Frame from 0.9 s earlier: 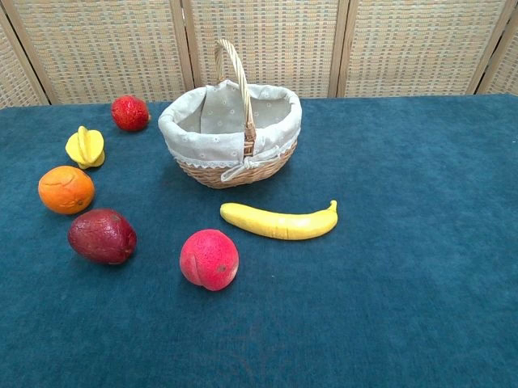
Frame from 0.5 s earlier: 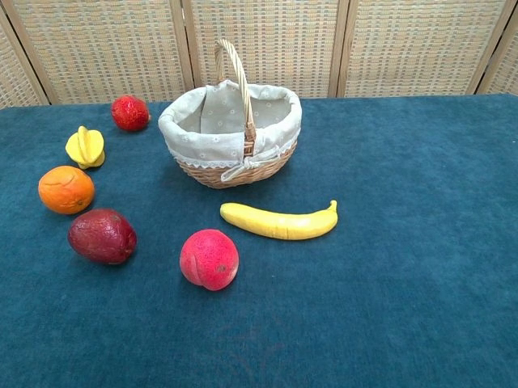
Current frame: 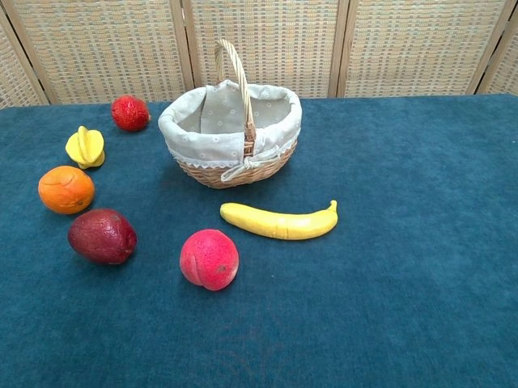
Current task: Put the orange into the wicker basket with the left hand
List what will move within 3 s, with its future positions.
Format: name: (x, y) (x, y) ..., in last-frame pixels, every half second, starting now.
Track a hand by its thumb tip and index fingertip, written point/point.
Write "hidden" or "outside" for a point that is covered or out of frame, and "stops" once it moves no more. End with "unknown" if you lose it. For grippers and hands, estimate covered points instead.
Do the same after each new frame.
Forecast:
orange: (66, 190) (66, 190) (61, 158) (123, 80) (195, 92) (259, 143) (240, 143)
left robot hand: outside (74, 215)/(103, 169) (81, 178)/(91, 144) (149, 93)/(148, 63) (197, 84)/(194, 44) (176, 65)/(166, 0) outside

